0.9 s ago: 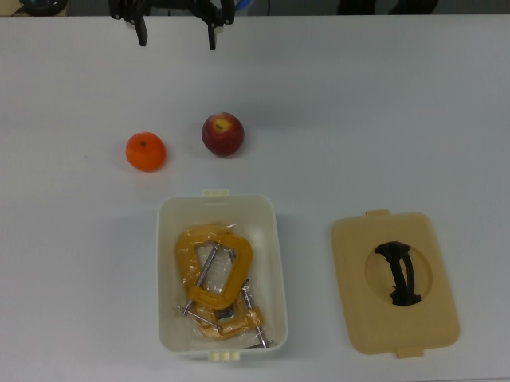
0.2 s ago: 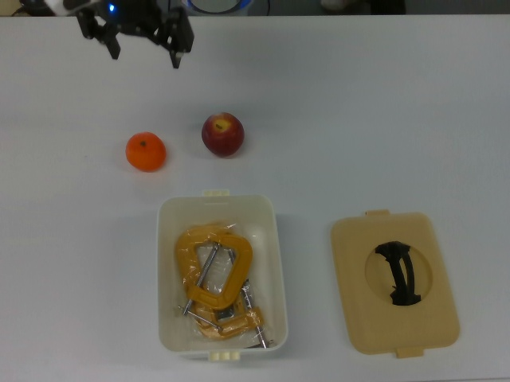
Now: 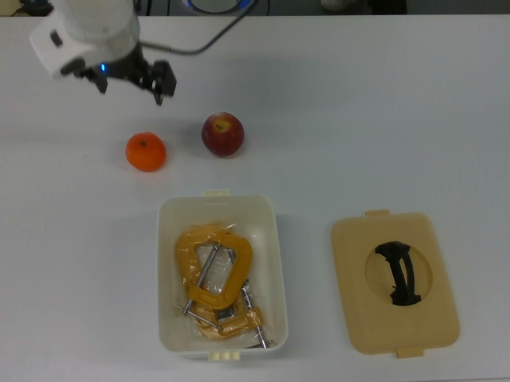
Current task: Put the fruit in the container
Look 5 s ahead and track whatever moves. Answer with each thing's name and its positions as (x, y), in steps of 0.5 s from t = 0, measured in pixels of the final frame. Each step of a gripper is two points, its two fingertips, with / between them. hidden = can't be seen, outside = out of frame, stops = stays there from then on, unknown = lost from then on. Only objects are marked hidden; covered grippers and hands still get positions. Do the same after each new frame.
orange: (146, 152) (146, 152) (145, 151) (139, 157) (116, 151) (147, 176) (190, 223) (217, 253) stops
gripper: (107, 89)/(159, 100) (109, 128)/(156, 137) (118, 136)/(163, 144) (124, 144)/(156, 149) (101, 137)/(136, 144) (130, 160)/(170, 164) (181, 214)/(227, 213) (169, 144)/(223, 144) (191, 136)/(237, 128) (199, 133)/(242, 121) (202, 135)/(243, 123)

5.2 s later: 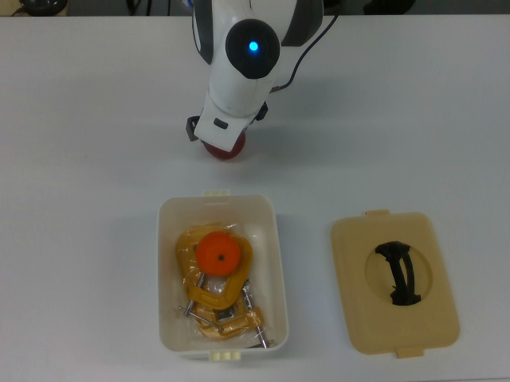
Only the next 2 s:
red apple: (224, 138) (193, 148) (186, 202) (186, 236) (188, 226)
gripper: (205, 139)/(242, 127) (169, 145)/(217, 137) (165, 195)/(220, 197) (169, 202)/(228, 210) (161, 92)/(220, 103)

